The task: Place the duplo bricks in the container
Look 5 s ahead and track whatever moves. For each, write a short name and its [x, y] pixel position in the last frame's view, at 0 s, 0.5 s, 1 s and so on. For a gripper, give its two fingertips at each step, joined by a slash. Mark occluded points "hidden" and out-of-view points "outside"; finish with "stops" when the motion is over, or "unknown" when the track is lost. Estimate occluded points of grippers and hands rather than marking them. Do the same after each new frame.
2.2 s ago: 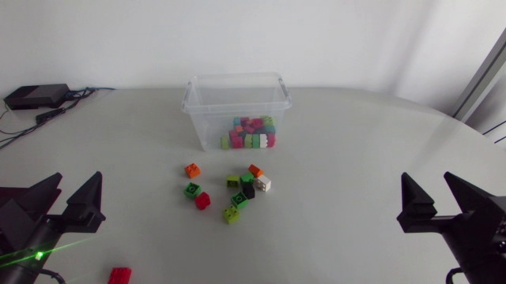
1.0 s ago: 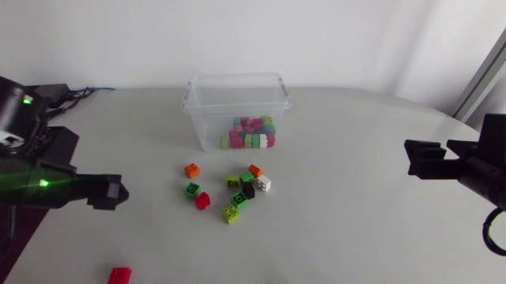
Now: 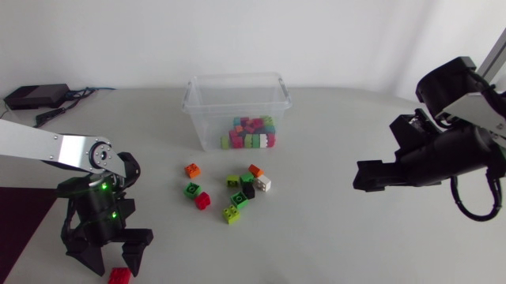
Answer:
red duplo brick: [119, 277] [114, 278] [117, 271] [138, 198] [155, 138] [179, 108] [197, 90] [209, 105] [215, 136] stops
white duplo brick: hidden hidden hidden hidden hidden hidden hidden [303, 170] [291, 123] hidden hidden
robot's left gripper: [101, 277]/[137, 278] [106, 279]/[126, 279] [113, 270]/[127, 270] [134, 198]/[146, 198] [151, 138]/[163, 137] [174, 107]/[186, 107] [195, 94]/[206, 93] [192, 80]/[219, 79] [172, 95]/[195, 116] [165, 138]/[180, 160] [177, 154]/[192, 171]
robot's right gripper: [351, 190]/[388, 187] [340, 197]/[377, 190] [309, 259]/[339, 234] outside/[320, 272] outside/[312, 281] outside [304, 218]/[314, 208] [298, 164]/[310, 156] [279, 106]/[291, 101] [260, 84]/[271, 80] [252, 89]/[270, 83]

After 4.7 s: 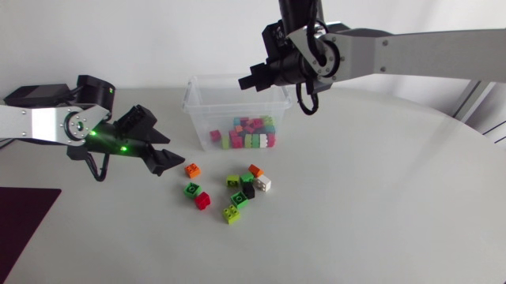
orange duplo brick: [192, 170] [192, 170] [192, 170] [191, 173] [192, 153] [198, 121] [208, 91] [210, 121] [208, 131] stops
white duplo brick: [263, 184] [263, 184] [263, 184] [263, 184] hidden hidden hidden hidden hidden hidden [254, 130]
robot's left gripper: [172, 144]/[186, 165] [181, 157]/[195, 174] [185, 159]/[199, 175] [191, 171]/[196, 177] [188, 162]/[192, 169] [196, 119]/[201, 125] [207, 90]/[213, 95] [208, 80]/[225, 89] [169, 104]/[188, 124] [168, 148]/[176, 175] [186, 169]/[182, 200]
robot's right gripper: [255, 81]/[266, 78] [251, 94]/[276, 85] [262, 102]/[294, 90] [263, 166]/[292, 149] [263, 195]/[287, 177] [259, 191]/[274, 180] [262, 180]/[268, 175] [269, 139]/[276, 135] [261, 75]/[269, 72] [256, 85]/[263, 82] [257, 89]/[277, 84]

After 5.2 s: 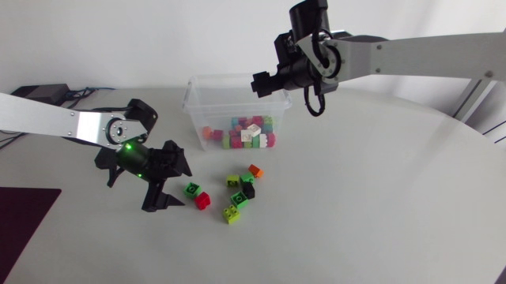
green duplo brick: [192, 190] [192, 190] [192, 190] [181, 174] [172, 157] [170, 141] [176, 125] [189, 105] [204, 87] [215, 78] [219, 91]
orange duplo brick: [255, 171] [255, 171] [255, 171] [255, 170] [255, 169] [254, 168] [255, 169] [255, 169] [256, 169] [263, 158] [266, 112]
robot's left gripper: [192, 178]/[183, 209] [199, 178]/[188, 205] [195, 192]/[191, 201] [184, 174]/[180, 185] [177, 157]/[174, 168] [173, 146]/[171, 158] [176, 130]/[175, 141] [190, 97]/[192, 108] [205, 89]/[207, 99] [217, 78]/[222, 86] [211, 77]/[225, 92]
robot's right gripper: [257, 90]/[283, 83] [261, 131]/[291, 119] [259, 178]/[284, 162] [260, 184]/[279, 165] [250, 178]/[268, 158] [251, 182]/[265, 161] [252, 187]/[262, 167] [249, 180]/[257, 164] [253, 179]/[256, 171] [262, 165]/[265, 157] [261, 125]/[268, 117]

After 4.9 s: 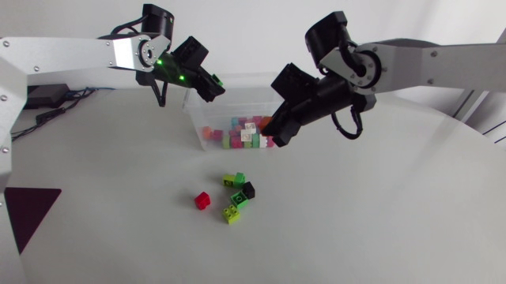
green duplo brick: [216, 82] [230, 126] stops
orange duplo brick: [267, 123] [261, 68] [263, 84] [264, 101] [266, 114] [266, 114] hidden hidden [266, 114] hidden [266, 114]
red duplo brick: [202, 200] [202, 200] [202, 200] [202, 200] [202, 200] [202, 201] [203, 191] [204, 137] [205, 84] [208, 77] [209, 127]
black duplo brick: [248, 190] [248, 190] [248, 190] [248, 190] [248, 190] [248, 190] [249, 190] [250, 189] [252, 187] [264, 169] [271, 138]
robot's left gripper: [213, 81]/[226, 94] [176, 78]/[193, 103] [181, 144]/[182, 177] [203, 176]/[189, 209] [210, 192]/[191, 221] [211, 197]/[200, 212] [205, 195]/[199, 205] [197, 147]/[194, 159] [204, 73]/[208, 83] [206, 72]/[213, 79] [207, 77]/[225, 93]
robot's right gripper: [263, 135]/[268, 127] [256, 78]/[264, 73] [254, 82]/[262, 78] [249, 92]/[274, 80] [253, 143]/[278, 123] [251, 180]/[275, 162] [242, 192]/[264, 176] [244, 196]/[264, 182] [249, 192]/[258, 187] [260, 178]/[266, 174] [267, 141]/[274, 138]

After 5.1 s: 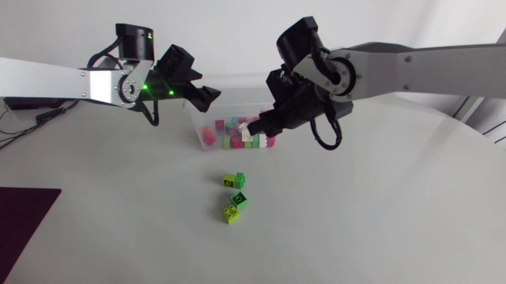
black duplo brick: [272, 131] [265, 94] [256, 79] [253, 87] [260, 130] hidden hidden hidden hidden hidden hidden
lime duplo brick: [229, 181] [229, 181] [229, 181] [229, 181] [229, 181] [229, 181] [219, 158] [208, 135] [213, 103] [218, 72] [219, 91]
green duplo brick: [240, 181] [240, 181] [240, 181] [240, 181] [240, 181] [240, 181] [240, 181] [240, 181] [240, 181] [240, 181] [246, 158]
robot's left gripper: [203, 78]/[222, 96] [191, 90]/[211, 114] [214, 156]/[217, 187] [224, 168]/[225, 198] [234, 174]/[233, 202] [234, 178]/[231, 196] [229, 188]/[228, 195] [212, 137]/[212, 145] [216, 79]/[219, 86] [220, 67]/[224, 72] [218, 68]/[228, 80]
robot's right gripper: [265, 133]/[272, 130] [258, 96]/[266, 94] [248, 82]/[256, 80] [247, 78]/[254, 77] [241, 84]/[268, 79] [238, 144]/[265, 129] [243, 171]/[262, 150] [243, 190]/[254, 166] [238, 195]/[246, 172] [236, 189]/[243, 171] [240, 186]/[243, 178]

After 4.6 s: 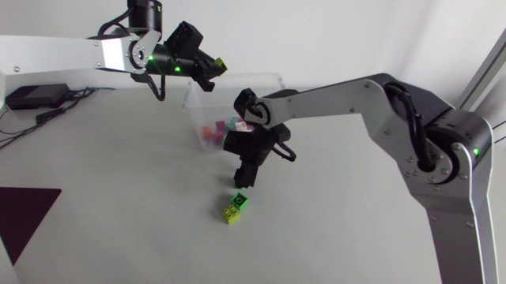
white duplo brick: [241, 127] [241, 127] [241, 127] [241, 127] [241, 127] [231, 128] [225, 129] [225, 130] hidden hidden hidden
lime duplo brick: [219, 65] [219, 98] [220, 130] [220, 130] [220, 130] hidden hidden hidden hidden hidden hidden
green duplo brick: [240, 181] [247, 152] [255, 123] [250, 84] [250, 78] [254, 110] [254, 127] hidden hidden hidden hidden
lime duplo brick: [231, 214] [231, 214] [231, 214] [231, 214] [231, 214] [231, 213] [229, 210] [210, 172] [198, 123] [197, 82] [210, 76]
green duplo brick: [240, 200] [240, 200] [240, 200] [240, 200] [240, 200] [240, 200] [241, 200] [241, 200] [241, 200] [242, 201] [255, 177]
robot's left gripper: [221, 68]/[225, 73] [216, 66]/[230, 81] [198, 83]/[216, 106] [211, 145]/[222, 173] [222, 184]/[231, 213] [225, 201]/[233, 230] [228, 211]/[231, 222] [207, 179]/[211, 190] [187, 118]/[193, 127] [194, 85]/[202, 92] [208, 78]/[216, 84]
robot's right gripper: [238, 191]/[244, 174] [243, 182]/[246, 174] [251, 128]/[256, 121] [247, 79]/[255, 73] [247, 81]/[255, 76] [243, 89]/[259, 80] [259, 108]/[281, 93] [245, 168]/[269, 151] [234, 206]/[256, 187] [235, 211]/[251, 197] [243, 204]/[251, 197]

